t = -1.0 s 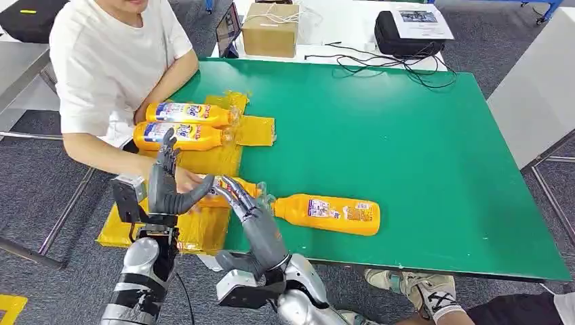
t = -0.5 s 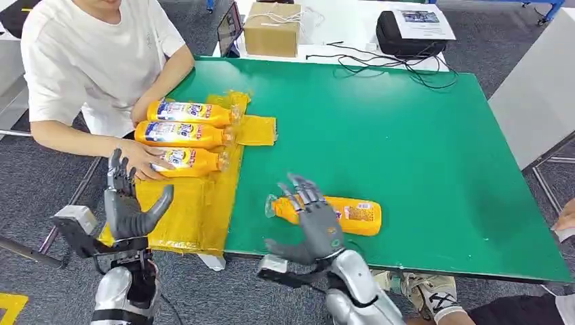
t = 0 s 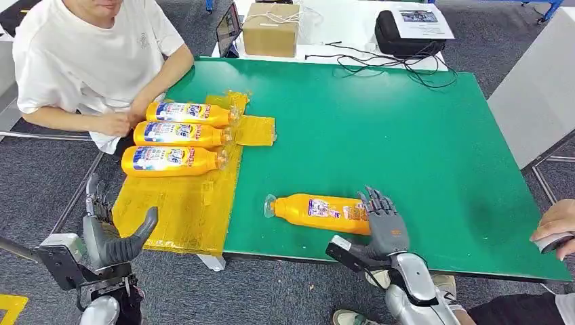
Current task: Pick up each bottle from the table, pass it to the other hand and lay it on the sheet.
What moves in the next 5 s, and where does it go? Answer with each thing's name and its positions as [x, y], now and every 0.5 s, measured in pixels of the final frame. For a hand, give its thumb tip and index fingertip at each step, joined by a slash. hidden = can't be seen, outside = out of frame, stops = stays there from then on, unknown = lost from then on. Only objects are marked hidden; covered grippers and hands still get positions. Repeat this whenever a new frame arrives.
orange detergent bottle: [325, 214] [321, 207] [313, 200] [311, 192] [291, 197] [268, 198] [250, 176] [226, 181] [199, 216] [183, 224] [183, 226]
left robot hand: [155, 208]/[94, 174] [164, 204]/[107, 169] [175, 197]/[121, 165] [179, 196]/[128, 165] [187, 201]/[142, 167] [203, 211]/[166, 171] [238, 241]/[212, 183] [241, 250]/[211, 185] [230, 246]/[210, 177] [219, 247]/[197, 177] [220, 248]/[191, 200]
right robot hand: [346, 245]/[360, 193] [342, 235]/[357, 185] [333, 225]/[347, 178] [329, 214]/[339, 181] [313, 224]/[319, 190] [291, 234]/[298, 194] [266, 221]/[280, 177] [245, 229]/[256, 180] [233, 258]/[230, 206] [215, 267]/[214, 215] [214, 270]/[202, 211]
human hand on the left: [131, 118]/[131, 128] [123, 130]/[122, 138] [117, 137]/[116, 144] [117, 138]/[117, 145] [117, 138]/[116, 145] [117, 138]/[117, 145] [122, 138]/[123, 145] [126, 138]/[128, 145] [120, 138]/[122, 145] [115, 139]/[114, 146] [111, 137]/[110, 146]
human hand on the right: [143, 114]/[133, 125] [141, 116]/[126, 132] [139, 118]/[121, 137] [140, 118]/[121, 138] [139, 118]/[120, 138] [138, 118]/[121, 138] [140, 118]/[127, 137] [141, 117]/[130, 132] [140, 118]/[125, 138] [137, 119]/[117, 135] [137, 119]/[114, 133]
second person's hand: [559, 256]/[531, 239] [551, 265]/[525, 249] [546, 269]/[521, 253] [545, 268]/[521, 252] [555, 284]/[536, 266] [564, 299]/[552, 280] outside outside outside outside outside

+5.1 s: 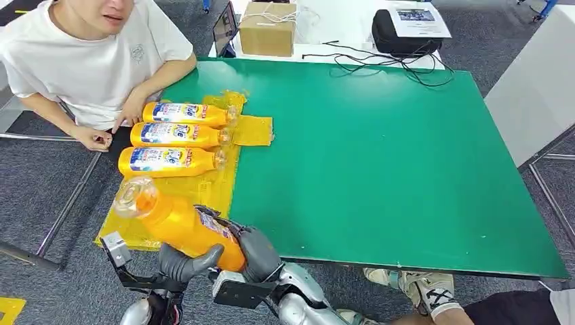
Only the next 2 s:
orange detergent bottle: [184, 226] [178, 208] [172, 200] [174, 200] [206, 215]
left robot hand: [220, 248]/[190, 206] [197, 229]/[167, 190] [182, 221]/[155, 183] [181, 222]/[156, 184] [194, 225]/[216, 196]
right robot hand: [215, 270]/[199, 209] [224, 278]/[221, 216] [231, 279]/[231, 216] [233, 277]/[234, 216] [237, 281]/[231, 221]
human hand on the left: [111, 136]/[109, 145] [118, 138]/[114, 147] [128, 139]/[124, 148] [130, 141]/[126, 149] [133, 144]/[127, 153]
human hand on the right: [137, 119]/[113, 132] [137, 119]/[117, 133] [138, 118]/[121, 133] [139, 118]/[121, 132] [141, 118]/[126, 135]

